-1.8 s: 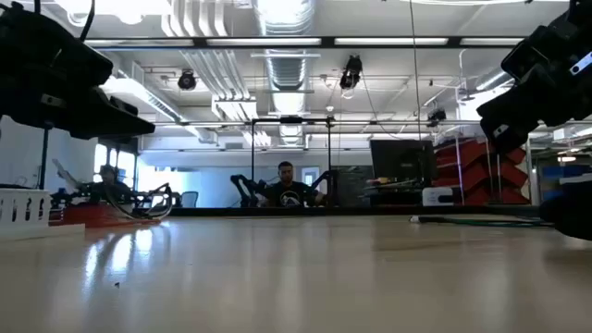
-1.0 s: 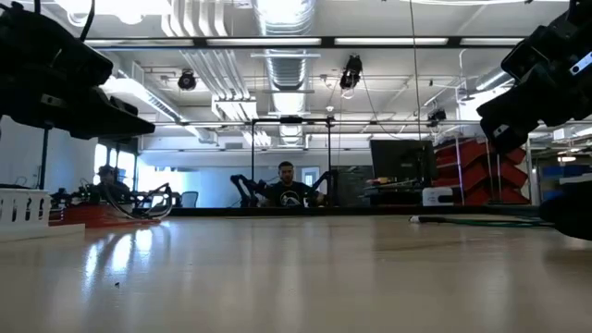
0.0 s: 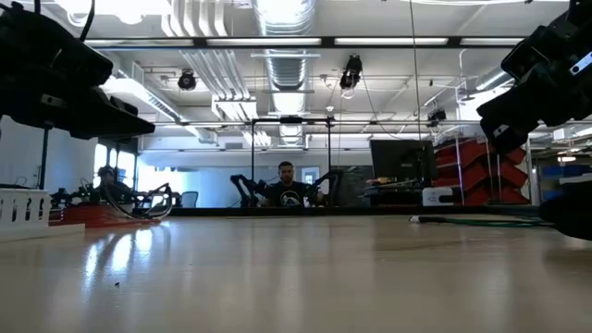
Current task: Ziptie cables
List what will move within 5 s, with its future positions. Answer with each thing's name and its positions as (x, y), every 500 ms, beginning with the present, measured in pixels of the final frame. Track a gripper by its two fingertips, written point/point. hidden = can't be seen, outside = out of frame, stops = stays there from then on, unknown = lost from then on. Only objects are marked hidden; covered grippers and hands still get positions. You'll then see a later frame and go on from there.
black zip tie: (289, 216) (289, 216) (289, 216) (289, 216) (289, 216) (289, 216) (289, 216) (289, 216) (293, 216) (310, 218) (329, 220)
right gripper: (500, 154)/(506, 151) (478, 103)/(483, 101) (457, 53)/(461, 51) (403, 80)/(410, 81) (340, 127)/(353, 131) (315, 166)/(331, 169) (316, 198)/(331, 199) (332, 210)/(344, 211) (351, 214)/(356, 214) (365, 217)/(370, 216) (379, 219)/(384, 218)

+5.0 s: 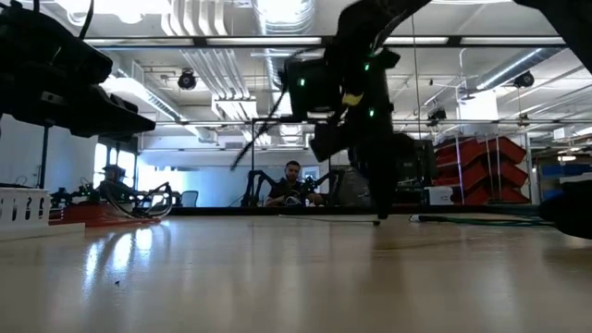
bundle of multicoloured cables: (495, 220) (495, 220) (495, 220) (473, 208) (441, 174) (444, 122) (388, 154) (351, 209) (324, 211) (299, 212) (290, 214)
right gripper: (380, 219)/(385, 218) (414, 193)/(422, 191) (420, 212)/(426, 211) (390, 183)/(395, 181) (365, 110)/(371, 109) (409, 44)/(414, 44) (339, 91)/(345, 91) (294, 156)/(299, 155) (256, 169)/(261, 168) (226, 180)/(231, 178) (234, 170)/(238, 169)

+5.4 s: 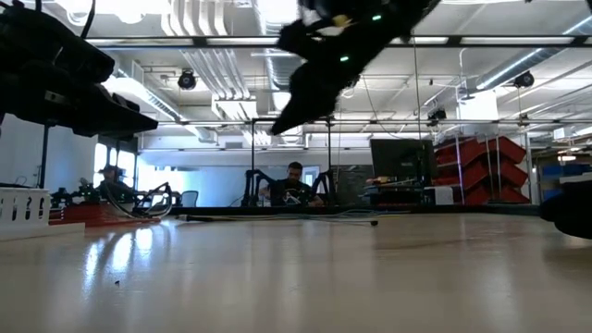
left gripper: (158, 125)/(140, 107) (158, 125)/(140, 107) (158, 125)/(140, 107) (166, 104)/(159, 99) (181, 101)/(178, 98) (212, 129)/(209, 128) (259, 166)/(255, 165) (276, 205)/(280, 203) (273, 212)/(291, 209) (281, 213)/(299, 209) (281, 211)/(296, 206)
right gripper: (271, 133)/(276, 132) (368, 183)/(362, 173) (376, 187)/(371, 176) (376, 186)/(372, 175) (372, 181)/(368, 172) (359, 170)/(353, 161) (366, 169)/(360, 160) (383, 179)/(374, 170) (387, 184)/(376, 175) (376, 195)/(368, 186) (365, 221)/(359, 215)

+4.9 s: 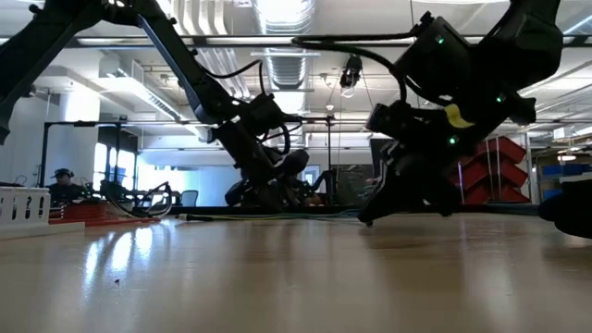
black zip tie: (328, 220) (327, 220) (319, 221) (317, 221) (321, 221) (326, 220) (327, 220) (327, 220) (327, 220) (331, 221) (351, 220)
left gripper: (281, 213)/(299, 208) (278, 201)/(282, 198) (257, 189)/(261, 185) (257, 189)/(263, 185) (271, 197)/(280, 193) (285, 205)/(297, 200) (297, 210)/(314, 205) (309, 213)/(327, 205) (315, 211)/(330, 204) (317, 212)/(326, 206) (308, 211)/(313, 207)
right gripper: (364, 223)/(358, 216) (364, 218)/(361, 213) (346, 226)/(340, 220) (341, 228)/(334, 222) (346, 228)/(339, 222) (350, 228)/(344, 222) (352, 228)/(345, 222) (352, 228)/(345, 222) (352, 228)/(345, 222) (355, 222)/(349, 216) (362, 216)/(356, 211)

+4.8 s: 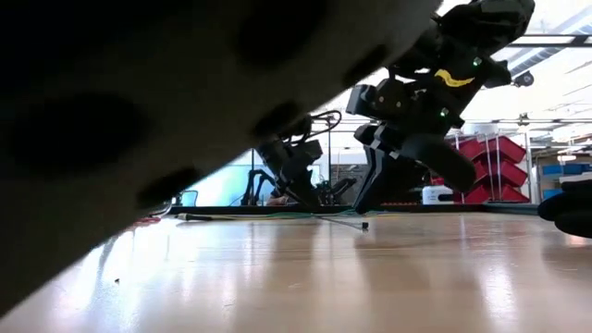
black zip tie: (336, 221) (375, 218) (356, 216) (349, 216) (348, 216) (345, 215) (343, 217) (332, 220) (313, 217) (299, 220) (297, 220)
bundle of multicoloured cables: (292, 217) (292, 217) (292, 217) (292, 217) (292, 217) (290, 214) (288, 215) (286, 216) (281, 213) stops
left gripper: (317, 212)/(322, 208) (294, 209)/(300, 206) (272, 210)/(277, 209) (266, 212)/(271, 211) (265, 212)/(270, 211) (262, 212)/(268, 211) (260, 214)/(264, 212) (252, 215)/(257, 213) (231, 216)/(235, 214) (217, 213)/(221, 211) (215, 215)/(220, 214)
right gripper: (360, 214)/(354, 208) (364, 220)/(360, 216) (373, 209)/(370, 206) (384, 209)/(382, 207) (387, 215)/(384, 213) (384, 217)/(380, 215) (383, 219)/(379, 216) (367, 222)/(363, 218) (340, 222)/(336, 218) (336, 219)/(331, 215) (335, 202)/(331, 199)

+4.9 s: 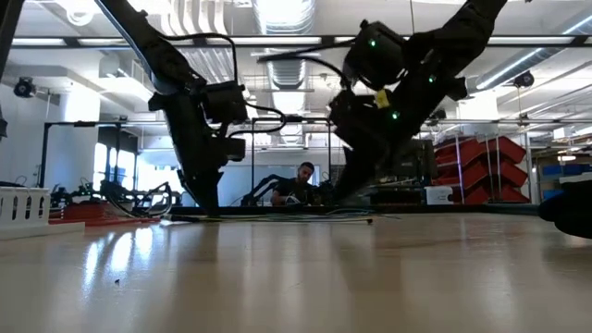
left gripper: (214, 217)/(218, 216) (221, 207)/(226, 205) (229, 197)/(234, 194) (245, 188)/(249, 185) (288, 196)/(291, 192) (311, 217)/(316, 212) (317, 227)/(321, 222) stops
right gripper: (335, 202)/(331, 199) (335, 203)/(331, 199) (336, 205)/(331, 200) (340, 214)/(334, 206) (344, 230)/(332, 216) (340, 230)/(325, 215) (342, 231)/(327, 215) (341, 231)/(327, 217) (348, 230)/(337, 219) (355, 230)/(345, 220) (351, 230)/(338, 219)

